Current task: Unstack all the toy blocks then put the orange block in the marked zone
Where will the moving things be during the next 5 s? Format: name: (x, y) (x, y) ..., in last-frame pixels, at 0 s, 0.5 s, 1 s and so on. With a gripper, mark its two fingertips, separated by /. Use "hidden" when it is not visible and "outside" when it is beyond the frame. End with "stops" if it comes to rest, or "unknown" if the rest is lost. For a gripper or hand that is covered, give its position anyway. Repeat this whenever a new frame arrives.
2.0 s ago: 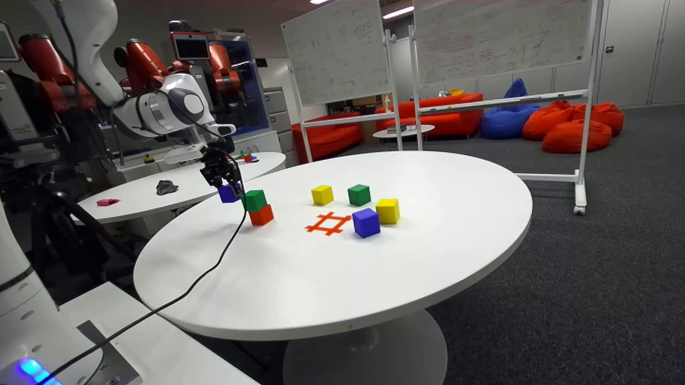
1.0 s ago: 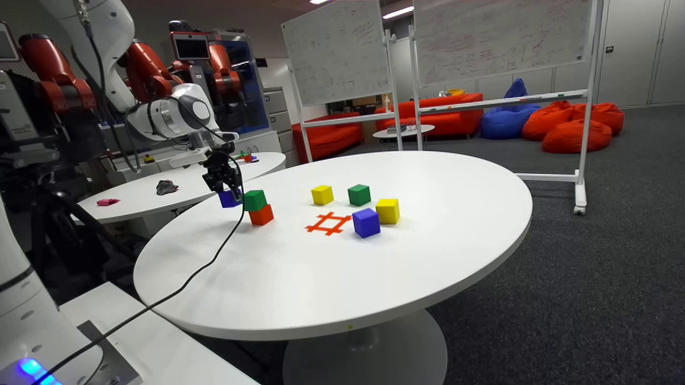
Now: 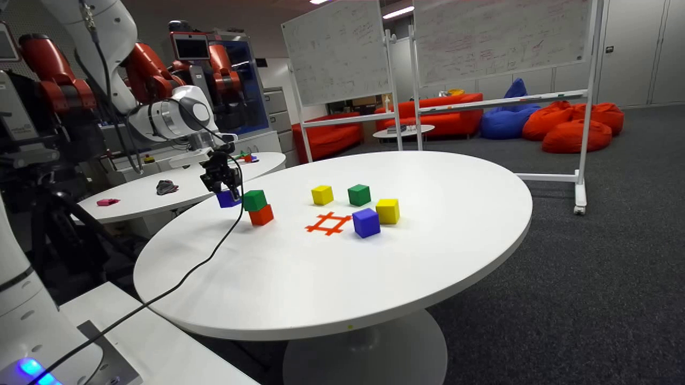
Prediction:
blue block: (229, 198) (229, 211) (224, 215) stops
gripper: (237, 199)/(225, 201) (241, 197)/(222, 199) (242, 195)/(221, 198) (242, 195)/(221, 198) (243, 195)/(222, 198) (243, 195)/(222, 198) (243, 195)/(222, 198) (243, 195)/(222, 198) (236, 192)/(215, 194) (227, 189)/(205, 192) (227, 190)/(205, 192)

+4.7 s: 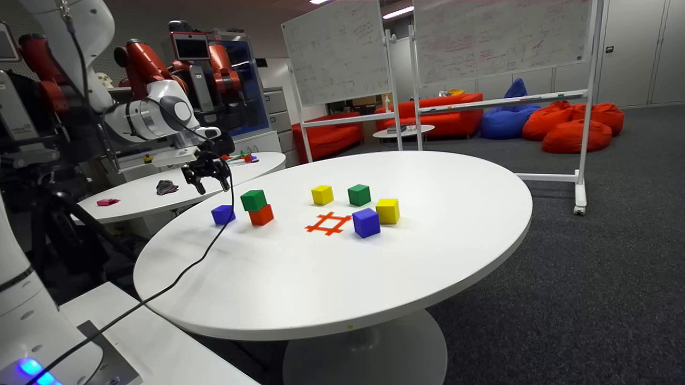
gripper: (227, 189)/(205, 192) (227, 190)/(205, 192) (230, 188)/(209, 192) (229, 182)/(209, 187) (226, 180)/(207, 185) (229, 181)/(210, 184) (228, 179)/(208, 183) (230, 178)/(210, 182) (241, 173)/(222, 175) (244, 167)/(226, 170) (240, 179)/(223, 178)

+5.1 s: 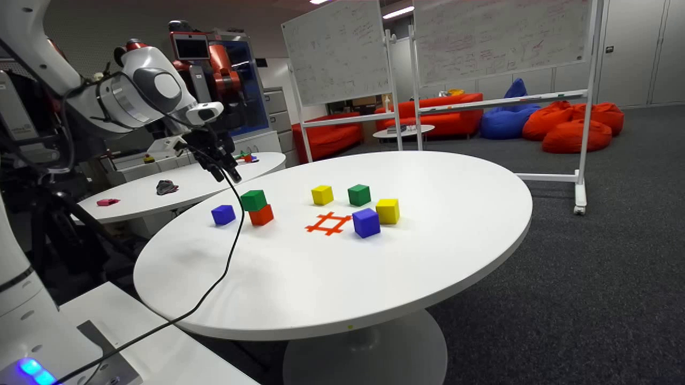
gripper: (239, 180)/(223, 179) (236, 185)/(221, 183) (236, 185)/(220, 183) (236, 185)/(218, 187) (236, 186)/(217, 190) (237, 184)/(218, 188) (232, 181)/(213, 188) (228, 178)/(209, 185) (227, 181)/(203, 185) (224, 184)/(199, 187) (230, 184)/(206, 186)

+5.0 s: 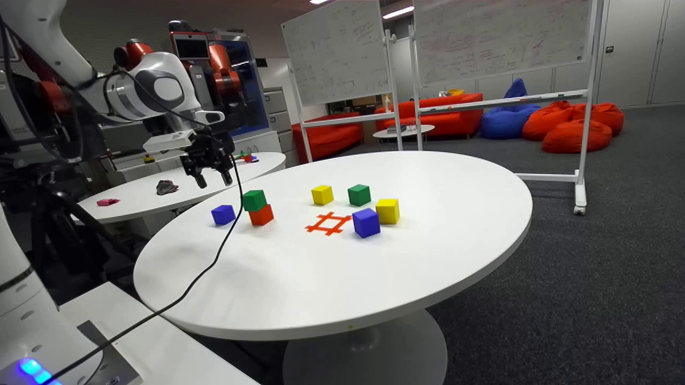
gripper: (230, 184)/(206, 186) (238, 182)/(215, 183) (239, 177)/(216, 179) (239, 179)/(216, 181) (246, 185)/(223, 186) (253, 190)/(231, 190) (259, 193)/(236, 194) (258, 194)/(236, 194) (260, 202)/(238, 202) stops

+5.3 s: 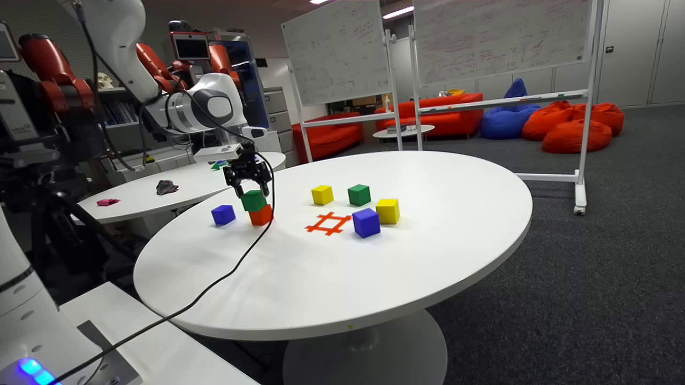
green block: (254, 200) (254, 200) (254, 200) (254, 200) (254, 200) (255, 201) (249, 200) (236, 195) (231, 191) (202, 227) (160, 244)
gripper: (266, 196)/(244, 197) (266, 197)/(243, 198) (268, 202)/(246, 202) (268, 202)/(246, 203) (267, 204)/(247, 204) (264, 206)/(251, 206) (261, 205)/(247, 205) (247, 199)/(233, 200) (244, 194)/(224, 197) stops

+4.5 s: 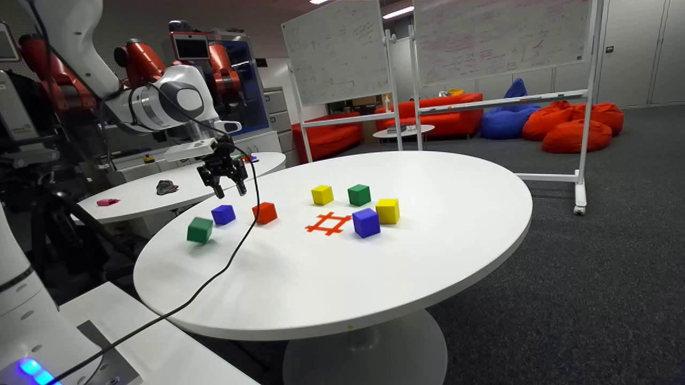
green block: (200, 230) (157, 245) stops
gripper: (244, 194)/(224, 197) (244, 194)/(224, 197) (244, 194)/(224, 197) (244, 194)/(224, 197) (244, 194)/(224, 197) (246, 192)/(221, 196) (245, 191)/(222, 193) (242, 190)/(221, 188) (241, 192)/(221, 189) (245, 192)/(227, 186) (256, 191)/(241, 183)

